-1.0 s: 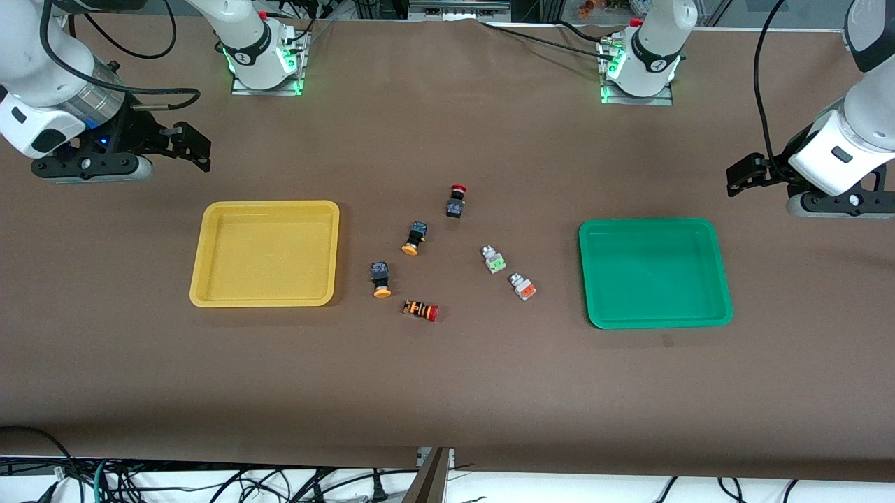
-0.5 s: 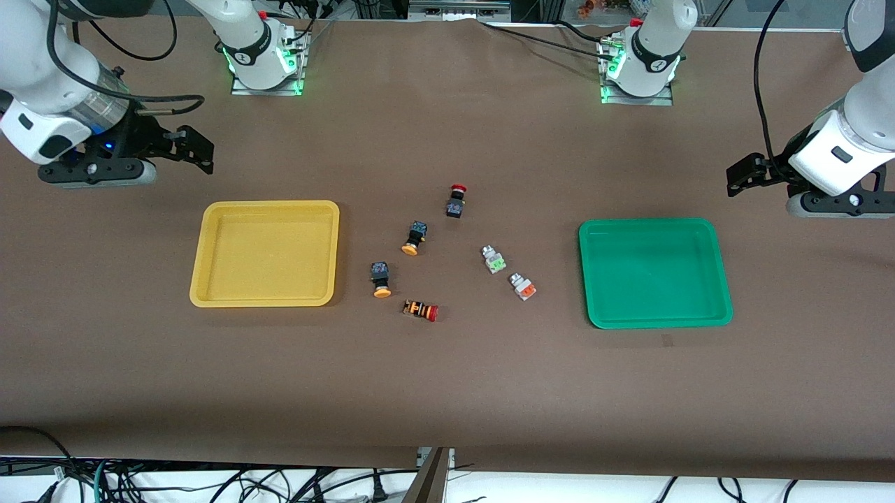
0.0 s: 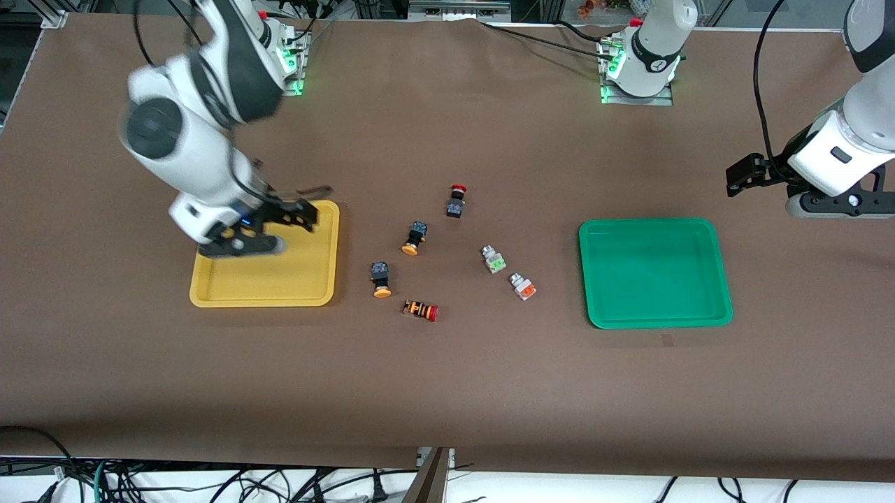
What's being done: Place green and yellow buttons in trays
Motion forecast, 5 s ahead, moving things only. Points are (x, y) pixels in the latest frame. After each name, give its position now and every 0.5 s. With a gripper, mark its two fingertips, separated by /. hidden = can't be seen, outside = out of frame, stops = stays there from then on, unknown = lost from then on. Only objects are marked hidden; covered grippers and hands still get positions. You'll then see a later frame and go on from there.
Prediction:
yellow button with black body: (380, 278) (380, 278) (380, 278) (366, 275) (300, 263) (273, 256) hidden (268, 254) (268, 254) hidden hidden
yellow button with black body: (414, 238) (414, 238) (414, 238) (414, 238) (414, 238) (414, 238) (414, 238) (414, 238) (400, 242) (365, 253) (331, 263)
robot's left gripper: (731, 191)/(786, 191) (730, 191)/(786, 191) (730, 191)/(785, 191) (729, 191)/(785, 191) (714, 192)/(767, 194) (647, 225)/(693, 222) (534, 289)/(568, 270) (501, 293)/(528, 269) (511, 298)/(528, 283) (533, 291)/(546, 281) (611, 284)/(627, 278)
robot's right gripper: (259, 228)/(304, 225) (343, 278)/(379, 278) (365, 275)/(399, 277) (370, 277)/(385, 278) (290, 265)/(308, 265) (255, 253)/(275, 253) (286, 250)/(323, 254) (384, 238)/(417, 249) (396, 241)/(422, 251) (395, 247)/(407, 251) (315, 266)/(329, 267)

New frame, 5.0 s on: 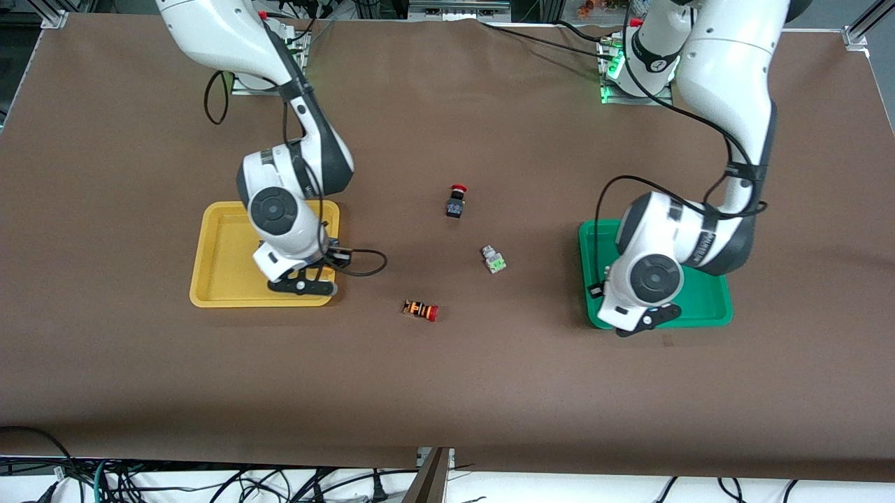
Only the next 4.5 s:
yellow button with black body: (333, 263) (313, 266) (307, 267) stops
white button with green block: (494, 258) (494, 258) hidden hidden hidden hidden hidden (673, 268) stops
robot's left gripper: (606, 284)/(623, 277) (611, 288)/(642, 282) (521, 269)/(559, 265) (480, 269)/(514, 257) (489, 268)/(503, 262) (515, 266)/(531, 260) (643, 271)/(660, 271) (656, 275)/(682, 278) (692, 271)/(739, 276) (746, 218)/(804, 223)
robot's right gripper: (320, 265)/(334, 266) (290, 265)/(318, 266) (277, 260)/(318, 261) (254, 225)/(299, 225) (207, 184)/(255, 181) (182, 184)/(230, 180) (177, 185)/(226, 181) (171, 189)/(221, 185) (172, 196)/(221, 188) (171, 197)/(220, 188)

